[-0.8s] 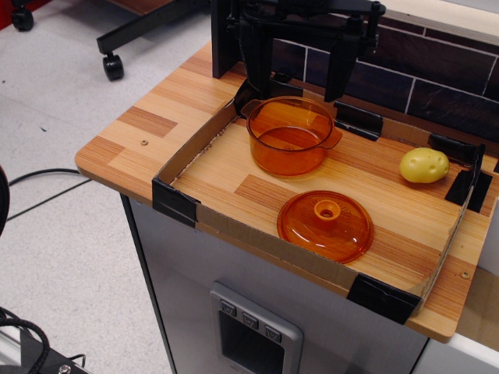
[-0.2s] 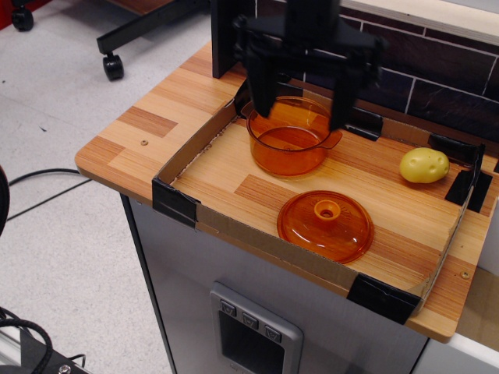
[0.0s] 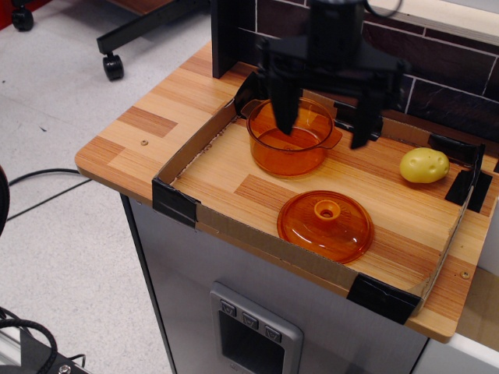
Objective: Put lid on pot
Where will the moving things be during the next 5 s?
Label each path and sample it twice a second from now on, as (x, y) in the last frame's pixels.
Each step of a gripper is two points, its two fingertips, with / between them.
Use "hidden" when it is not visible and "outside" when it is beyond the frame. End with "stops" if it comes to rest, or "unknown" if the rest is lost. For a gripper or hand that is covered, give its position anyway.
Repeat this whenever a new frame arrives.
orange transparent lid: (326, 226) (326, 226) (326, 226) (326, 226) (326, 226) (318, 208) (304, 178) (291, 148) (284, 126) (287, 121) (291, 121)
black robot gripper: (286, 134)/(357, 148) (300, 188)/(367, 203) (297, 208)/(361, 223) (292, 217)/(354, 233) (298, 222)/(345, 236) (300, 206)/(331, 214) (287, 175)/(319, 182) (275, 145)/(306, 149) (269, 122)/(299, 125) (268, 111)/(309, 114) (265, 102)/(323, 106)

